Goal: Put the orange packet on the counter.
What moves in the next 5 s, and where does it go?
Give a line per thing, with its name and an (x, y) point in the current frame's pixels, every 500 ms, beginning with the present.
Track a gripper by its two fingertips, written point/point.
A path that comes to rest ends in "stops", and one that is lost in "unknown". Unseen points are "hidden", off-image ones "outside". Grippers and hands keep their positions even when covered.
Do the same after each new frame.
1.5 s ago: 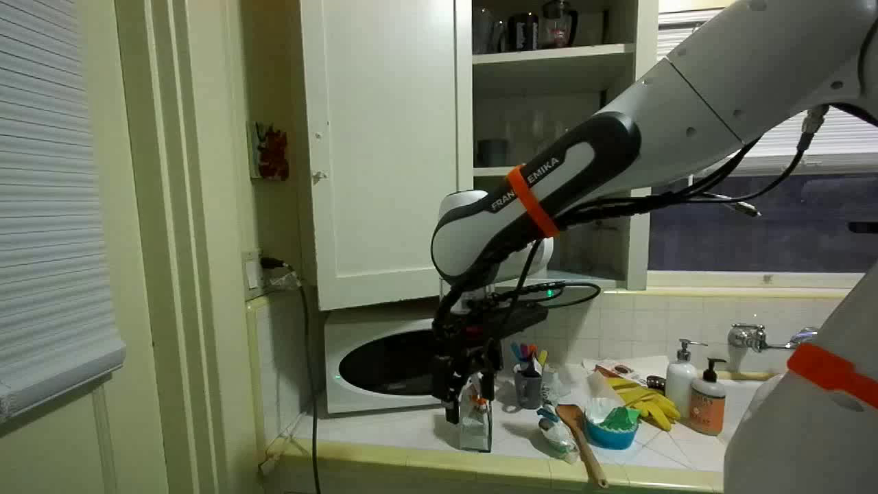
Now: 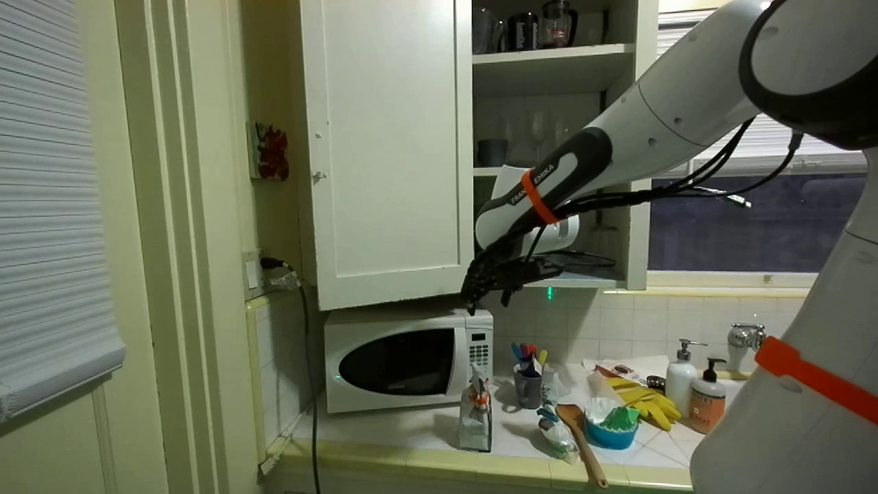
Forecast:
gripper: (503, 305)/(473, 314) (514, 299)/(484, 305) (504, 270)/(473, 272) (520, 248)/(490, 251) (527, 235)/(497, 237) (506, 247)/(490, 247) (494, 247)/(494, 247) (496, 248)/(490, 248) (502, 245)/(479, 248) (530, 236)/(501, 242) (525, 235)/(495, 240)

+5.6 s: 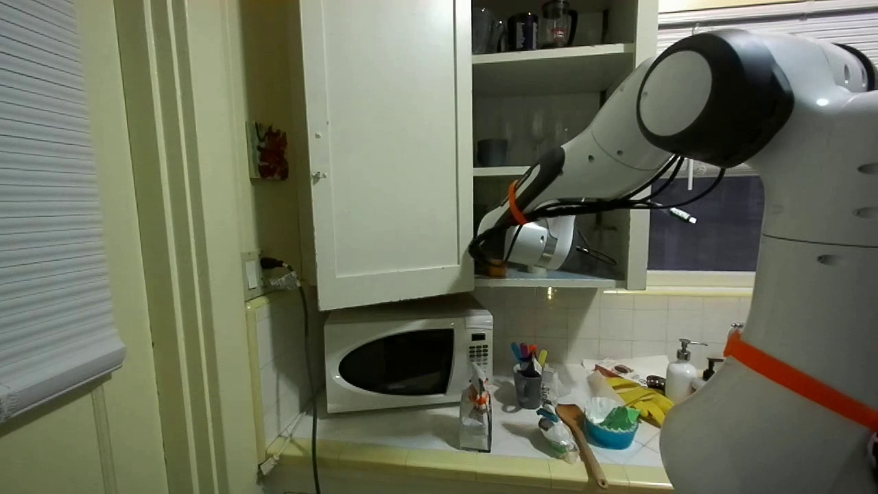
orange packet: (497, 247) (497, 247) (498, 247) (517, 251) (548, 256) (580, 262) (631, 296) (688, 336) (708, 351) (702, 355) (701, 360)
gripper: (519, 233)/(489, 236) (510, 226)/(491, 226) (501, 226)/(499, 226) (503, 220)/(502, 220) (534, 218)/(533, 218) (580, 231)/(580, 231) (625, 266)/(624, 266) (682, 300)/(681, 300) (705, 313)/(704, 313) stops

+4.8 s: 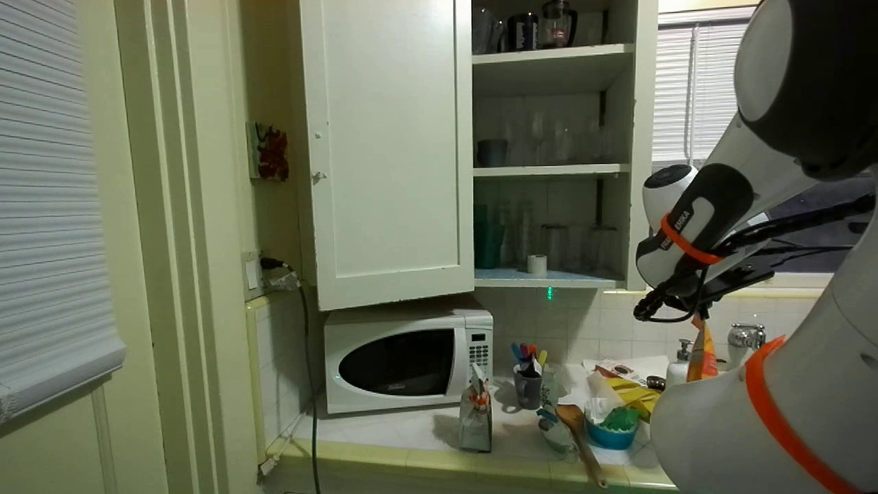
orange packet: (702, 355) (699, 366) hidden hidden hidden hidden hidden hidden hidden (678, 409) (678, 409)
gripper: (703, 316)/(702, 316) (699, 319)/(698, 319) (709, 322)/(707, 323) (701, 336)/(700, 337) (712, 353)/(710, 353) (712, 363)/(711, 363) (691, 364)/(690, 365) (678, 369)/(677, 369) (681, 371)/(670, 373) (690, 369)/(656, 372) (670, 343)/(627, 347)

